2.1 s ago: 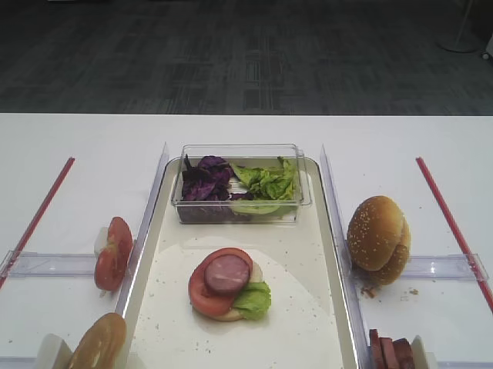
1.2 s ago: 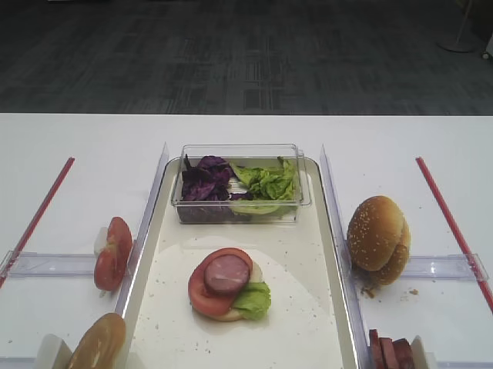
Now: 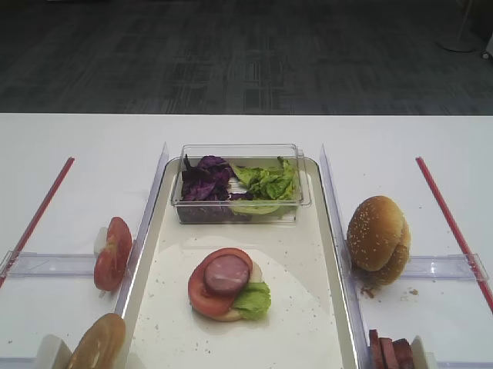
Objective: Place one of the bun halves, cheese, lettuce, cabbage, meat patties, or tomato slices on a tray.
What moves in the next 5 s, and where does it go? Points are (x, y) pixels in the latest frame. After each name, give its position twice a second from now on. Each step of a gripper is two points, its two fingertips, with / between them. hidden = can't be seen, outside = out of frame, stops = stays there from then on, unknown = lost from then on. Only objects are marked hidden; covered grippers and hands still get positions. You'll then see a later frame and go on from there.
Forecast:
robot's left gripper: outside outside outside outside outside outside/(0, 213) (8, 167)/(45, 170) (20, 150)/(57, 154) (40, 152)/(76, 156) (135, 145)/(167, 152) (197, 156)/(229, 167)

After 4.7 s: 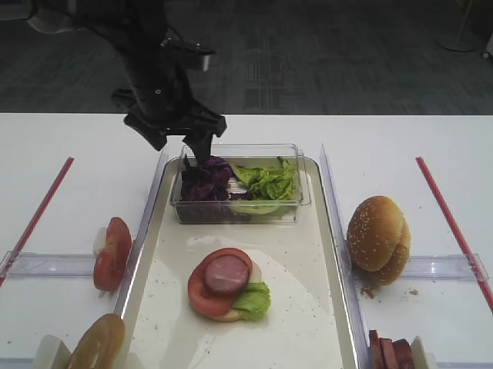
purple cabbage leaf: (201, 191) (201, 191) (201, 191) (201, 191) (201, 191) (201, 192) (201, 192) (201, 193) (201, 193) (200, 183) (199, 172)
robot's left gripper: (170, 150)/(201, 159) (200, 162)/(231, 173) (200, 185)/(230, 196) (203, 185)/(229, 195) (203, 183)/(227, 192) (197, 186)/(221, 193) (201, 187)/(217, 192) (203, 190)/(217, 194) (207, 195)/(213, 197) (209, 196)/(210, 196) (211, 165)/(211, 165)

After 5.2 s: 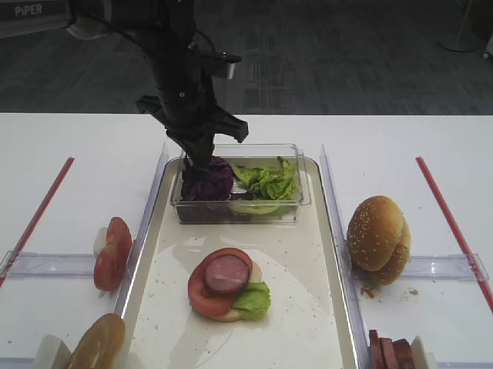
purple cabbage leaf: (199, 168) (179, 193) (160, 217) (153, 240) (195, 257) (215, 269) (214, 268) (215, 267) stops
robot's left gripper: (207, 164)/(207, 164) (213, 166)/(213, 166) (182, 205)/(182, 205) (156, 235)/(156, 235) (197, 254)/(197, 254) (227, 274)/(227, 274) (223, 267)/(223, 267) (225, 265)/(225, 265) (227, 262)/(227, 262) (221, 259)/(233, 266) (212, 256)/(241, 272)

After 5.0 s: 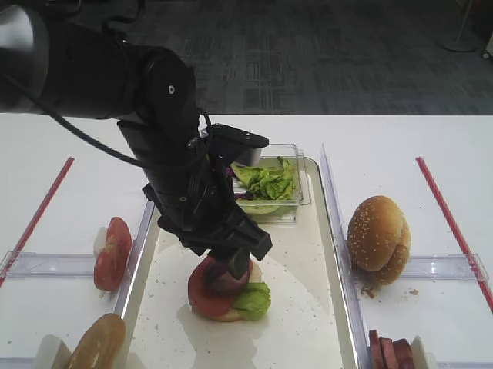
robot's left gripper: (212, 256)/(241, 272) (224, 230)/(254, 245) (223, 205)/(252, 221) (112, 161)/(142, 168) outside/(22, 155) outside/(23, 156) outside/(29, 160) outside/(2, 192) outside outside outside

